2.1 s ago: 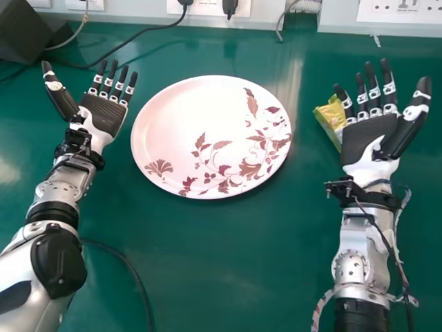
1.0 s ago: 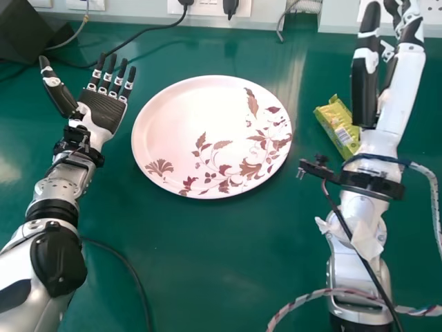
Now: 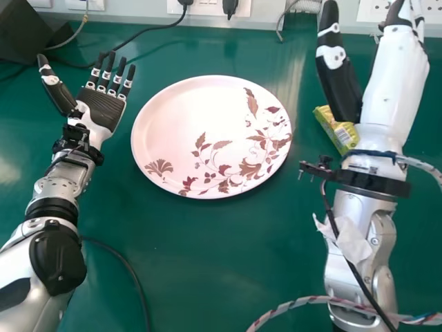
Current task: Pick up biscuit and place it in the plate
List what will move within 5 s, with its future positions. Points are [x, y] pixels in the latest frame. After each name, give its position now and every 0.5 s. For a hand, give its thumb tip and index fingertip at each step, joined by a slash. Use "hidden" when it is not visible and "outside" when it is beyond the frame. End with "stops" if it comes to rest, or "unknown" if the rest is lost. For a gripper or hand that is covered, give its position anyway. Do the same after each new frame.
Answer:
left robot hand: [41, 55]/[102, 53] [39, 54]/[100, 51] [38, 53]/[99, 50] [38, 53]/[99, 50] [37, 53]/[98, 50] [36, 51]/[98, 48] [34, 49]/[97, 44] [32, 46]/[97, 40] stops
right robot hand: [330, 1]/[382, 0] [314, 8]/[373, 0] [301, 15]/[365, 0] [292, 27]/[354, 1] [287, 42]/[344, 4] [287, 54]/[344, 12] [292, 62]/[350, 24] [297, 71]/[356, 35] [301, 77]/[355, 46] [306, 86]/[359, 57] [309, 97]/[358, 72]

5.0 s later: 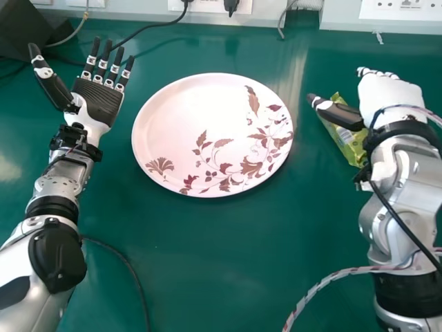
yellow-green biscuit packet: [345, 131] [345, 131] [345, 131] [345, 131] [345, 131] [345, 131] [346, 129] [347, 129] [349, 128] [352, 128] [355, 127]
left robot hand: [32, 44]/[97, 38] [33, 45]/[98, 38] [33, 45]/[98, 38] [32, 44]/[98, 37] [31, 44]/[98, 37] [30, 43]/[97, 36] [29, 41]/[97, 33] [23, 36]/[94, 26] [19, 35]/[90, 21] [16, 35]/[87, 19] [15, 36]/[85, 21]
right robot hand: [309, 97]/[358, 72] [311, 104]/[358, 82] [312, 111]/[357, 91] [312, 114]/[355, 95] [313, 117]/[354, 99] [313, 120]/[352, 103] [312, 124]/[352, 107] [315, 126]/[353, 110] [322, 127]/[356, 112] [328, 128]/[358, 113] [331, 127]/[360, 112]

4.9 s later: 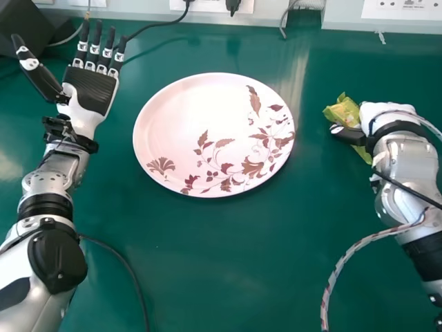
yellow-green biscuit packet: [354, 128] [357, 124] [358, 123] [357, 122] [357, 117] [359, 106] [357, 93] [352, 81] [345, 67] [331, 58] [314, 51]
left robot hand: [15, 35]/[86, 20] [15, 41]/[84, 25] [13, 50]/[80, 32] [16, 55]/[80, 37] [15, 56]/[79, 37] [13, 55]/[77, 38] stops
right robot hand: [331, 128]/[360, 113] [334, 124]/[363, 109] [334, 122]/[364, 107] [332, 120]/[364, 106] [332, 112]/[366, 98] [332, 99]/[367, 84] [329, 84]/[366, 68] [323, 72]/[361, 53] [314, 59]/[354, 36] [299, 50]/[338, 25] [282, 42]/[320, 15]

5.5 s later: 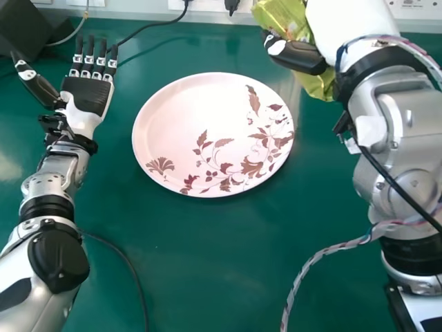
yellow-green biscuit packet: [297, 43] [278, 42] [259, 49] [245, 57] [238, 66] [234, 78] [231, 98] [229, 112] [230, 120] [231, 125] [231, 125]
right robot hand: [264, 34]/[303, 5] [245, 37]/[282, 5] [226, 45]/[262, 10] [212, 54]/[246, 19] [205, 63]/[237, 31] [202, 76]/[232, 45] [201, 96]/[229, 68] [201, 111]/[226, 85] [202, 119]/[227, 95] [203, 123]/[227, 101] [203, 123]/[228, 102]

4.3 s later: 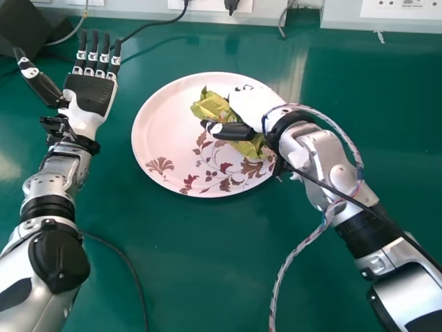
yellow-green biscuit packet: [231, 124] [231, 125] [231, 125] [231, 125] [232, 123] [231, 115] [223, 106] [215, 109] [206, 114] [198, 119] [197, 120]
left robot hand: [17, 48]/[84, 30] [16, 49]/[82, 31] [15, 49]/[81, 32] [12, 49]/[78, 30] [8, 45]/[75, 26] [11, 39]/[81, 21] stops
right robot hand: [202, 123]/[227, 101] [203, 123]/[228, 102] [203, 123]/[228, 102] [203, 123]/[228, 102] [205, 121]/[230, 100] [203, 115]/[228, 91] [200, 108]/[223, 81] [200, 101]/[223, 69] [201, 94]/[225, 57] [201, 87]/[226, 45] [210, 69]/[236, 31]

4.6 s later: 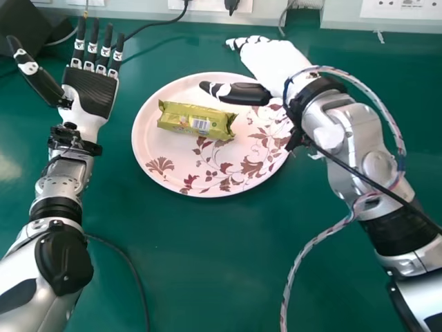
left robot hand: [11, 37]/[82, 17] [11, 38]/[82, 18] [12, 39]/[83, 19] [12, 40]/[84, 20] [11, 41]/[83, 21] [10, 41]/[82, 21] [10, 42]/[82, 22] [12, 46]/[83, 26] [13, 72]/[82, 50] [0, 117]/[66, 78] [0, 122]/[66, 86]
right robot hand: [202, 85]/[227, 43] [213, 65]/[239, 29] [224, 45]/[251, 14] [235, 26]/[263, 0] [284, 17]/[292, 0] [334, 9]/[320, 0] [383, 0]/[349, 0] [431, 14]/[381, 4] [441, 89]/[394, 34] [441, 171]/[395, 95] [441, 213]/[402, 126]

